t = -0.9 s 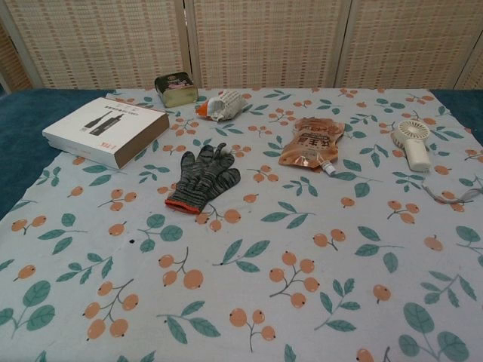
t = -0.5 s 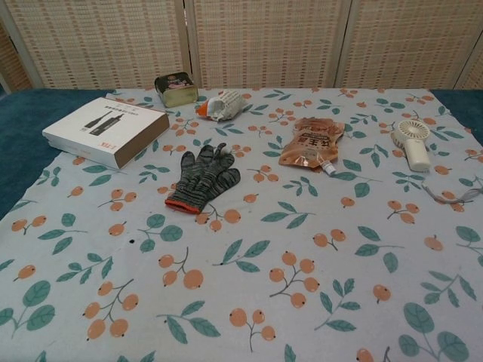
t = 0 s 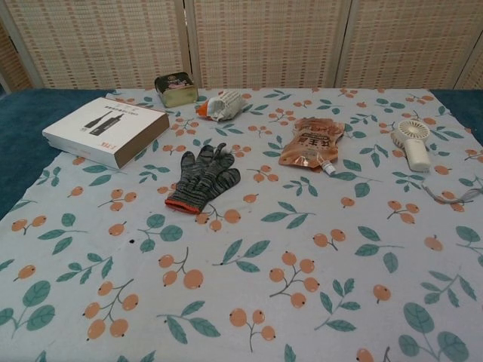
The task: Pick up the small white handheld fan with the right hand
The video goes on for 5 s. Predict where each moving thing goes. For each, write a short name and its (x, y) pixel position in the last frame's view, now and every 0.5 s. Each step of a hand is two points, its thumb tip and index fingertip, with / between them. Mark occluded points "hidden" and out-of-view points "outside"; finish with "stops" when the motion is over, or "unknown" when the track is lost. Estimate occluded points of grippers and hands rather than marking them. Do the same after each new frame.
right robot hand: outside (481, 125)/(467, 100) (468, 138)/(446, 116) (446, 152)/(428, 130) (443, 152)/(428, 130) (435, 155)/(421, 133) (432, 157)/(420, 136) (432, 159)/(419, 138) (430, 161)/(417, 139) (426, 162)/(415, 139) (428, 164)/(417, 140)

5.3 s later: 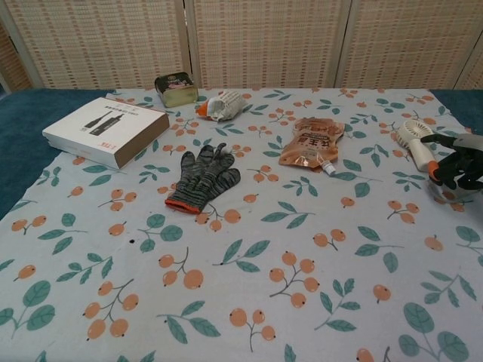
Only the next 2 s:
right robot hand: (431, 165)/(420, 140) (437, 166)/(427, 141) (443, 169)/(435, 142) (442, 154)/(428, 128) outside

